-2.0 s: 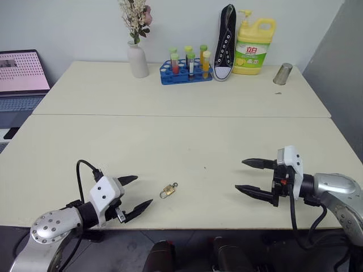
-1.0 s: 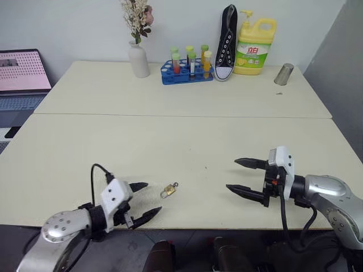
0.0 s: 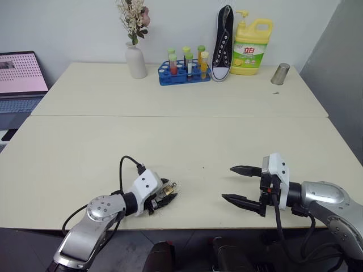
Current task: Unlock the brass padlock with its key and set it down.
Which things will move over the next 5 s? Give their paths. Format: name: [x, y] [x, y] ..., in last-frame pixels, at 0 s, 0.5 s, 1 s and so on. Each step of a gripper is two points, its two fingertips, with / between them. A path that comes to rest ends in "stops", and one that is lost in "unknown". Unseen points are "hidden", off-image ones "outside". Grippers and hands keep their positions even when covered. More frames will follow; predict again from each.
brass padlock: [167, 191] [171, 184] [183, 168] [191, 164] [192, 163] [192, 165] [193, 165] [193, 166] [193, 167] [193, 167] [193, 170]
small metal key: [174, 185] [178, 180] [192, 167] [201, 165] [201, 164] [202, 165] [202, 166] [202, 167] [202, 167] [202, 167] [203, 171]
left gripper: [169, 180]/[178, 193] [174, 178]/[177, 185] [189, 162]/[188, 171] [198, 159]/[196, 167] [198, 158]/[197, 166] [199, 159]/[198, 167] [199, 160]/[198, 168] [200, 161]/[198, 169] [199, 162]/[198, 169] [199, 162]/[198, 169] [200, 165]/[199, 172]
right gripper: [230, 169]/[222, 195] [230, 164]/[221, 189] [231, 155]/[219, 177] [215, 153]/[205, 174] [204, 158]/[197, 172] [200, 163]/[198, 168] [200, 165]/[200, 167] [200, 166]/[200, 168] [200, 167]/[200, 168] [200, 167]/[200, 168] [216, 167]/[206, 186]

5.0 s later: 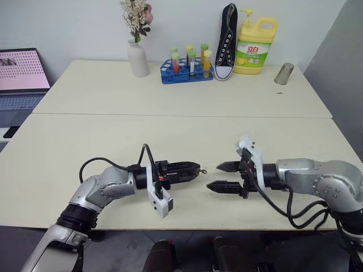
brass padlock: [193, 170] [193, 168] hidden hidden hidden hidden [205, 156] stops
left gripper: [200, 165]/[199, 172] [200, 163]/[199, 171] [200, 161]/[199, 169] [200, 161]/[199, 169] [195, 156]/[193, 163] [191, 148]/[190, 152] [193, 148]/[193, 150] [198, 152]/[197, 154] [201, 153]/[200, 155] [202, 157]/[201, 159] [203, 158]/[202, 160]
right gripper: [216, 167]/[206, 186] [201, 155]/[191, 172] [193, 162]/[190, 169] [192, 164]/[191, 168] [197, 161]/[195, 166] [203, 156]/[201, 161] stops

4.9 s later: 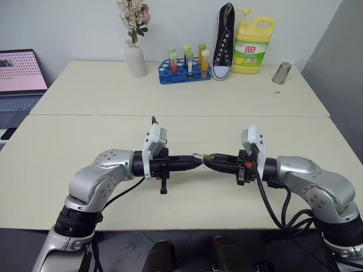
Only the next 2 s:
brass padlock: [204, 158] [204, 159] [205, 160] [209, 165] [204, 172]
left gripper: [203, 160]/[202, 163] [204, 148]/[203, 151] [184, 138]/[183, 140] [175, 171]/[173, 199] [176, 169]/[175, 200]
right gripper: [205, 156]/[203, 162] [205, 159]/[202, 165] [205, 161]/[202, 167] [209, 166]/[207, 171] [204, 173]/[202, 178]

